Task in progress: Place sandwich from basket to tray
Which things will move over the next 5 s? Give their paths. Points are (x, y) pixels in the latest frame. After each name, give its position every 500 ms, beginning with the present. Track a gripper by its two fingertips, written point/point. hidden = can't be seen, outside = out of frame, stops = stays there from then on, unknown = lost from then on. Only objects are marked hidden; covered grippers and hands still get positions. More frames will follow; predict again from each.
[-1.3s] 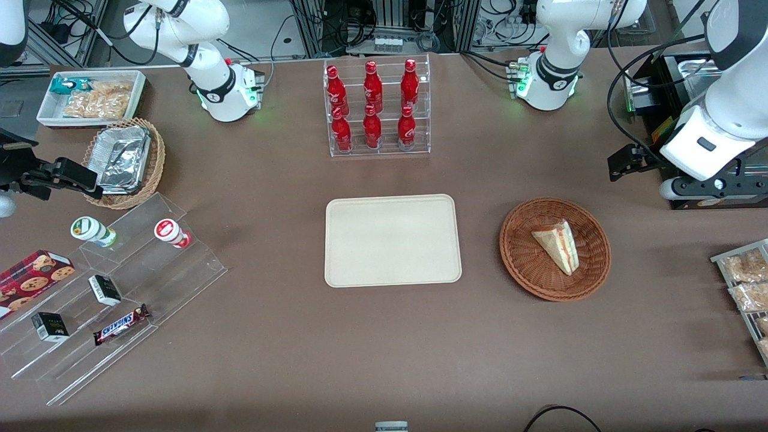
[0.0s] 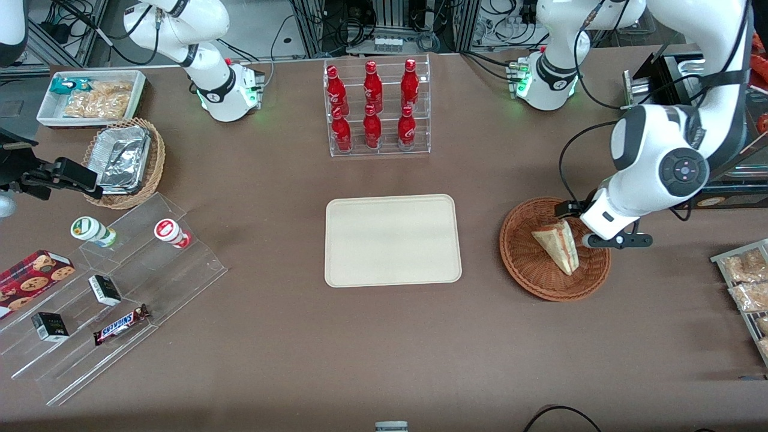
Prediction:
wrapped triangular sandwich: (558, 245) (558, 245) (558, 245) (558, 245) (556, 245) (507, 247) (437, 243) (399, 238) (391, 238) stops
gripper: (560, 216)/(597, 215) (555, 229)/(585, 217) (555, 241)/(579, 223) (547, 245)/(567, 227) (549, 238)/(556, 233) (508, 235)/(514, 234) (432, 228)/(437, 227) (391, 219)/(396, 218) (388, 223)/(395, 222) (375, 228)/(404, 223) (386, 215)/(423, 206)

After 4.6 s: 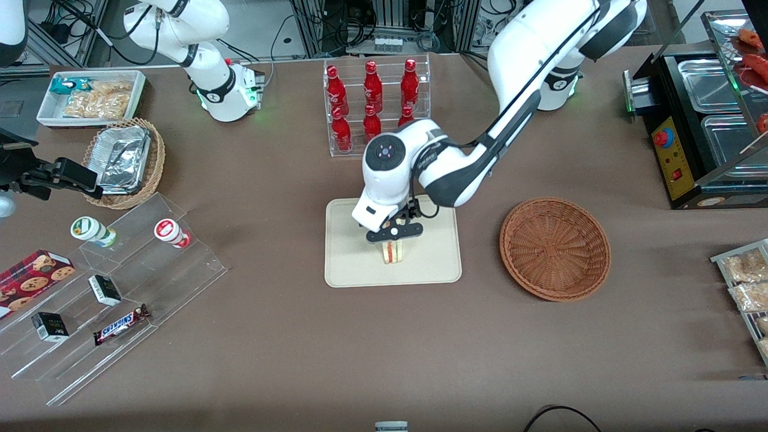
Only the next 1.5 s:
gripper: (373, 227)/(406, 221) (394, 214)/(431, 205) (448, 242)/(484, 226) (516, 226)/(557, 215)

